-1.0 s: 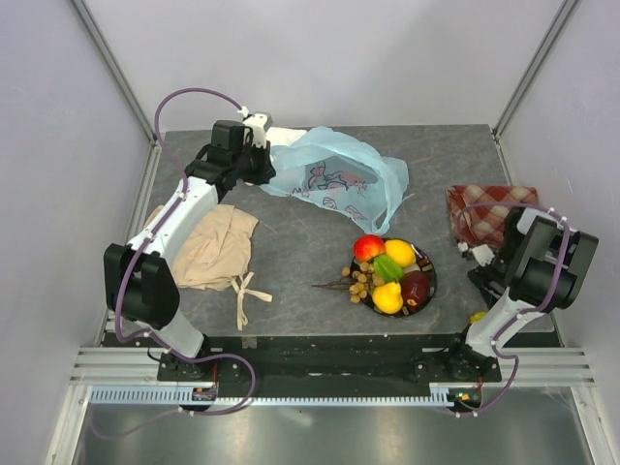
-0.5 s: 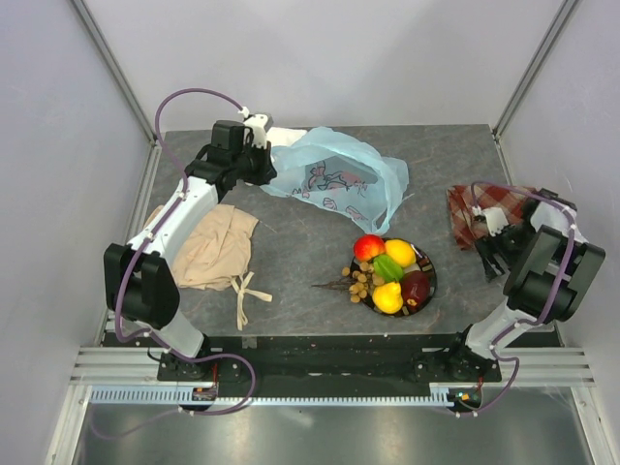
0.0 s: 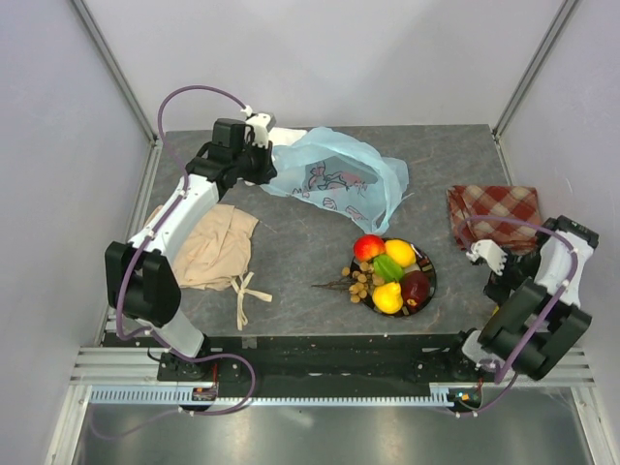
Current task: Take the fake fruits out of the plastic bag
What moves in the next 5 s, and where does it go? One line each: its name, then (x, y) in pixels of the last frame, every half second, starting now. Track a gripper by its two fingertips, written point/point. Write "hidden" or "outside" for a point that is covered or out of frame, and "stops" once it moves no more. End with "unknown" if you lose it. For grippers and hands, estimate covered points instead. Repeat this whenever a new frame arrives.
yellow-green starfruit: (502, 315) (502, 315) (502, 315) (500, 313) (479, 282) (423, 235) (404, 257) (403, 266) stops
robot's right gripper: (503, 315)/(511, 286) (480, 307)/(510, 302) (483, 303)/(518, 308) (480, 323)/(511, 327) (484, 294)/(500, 295) (402, 232)/(412, 225) (388, 255)/(397, 249) (389, 263)/(398, 258) (386, 264)/(404, 255) (390, 251)/(409, 240) (417, 201)/(442, 189)

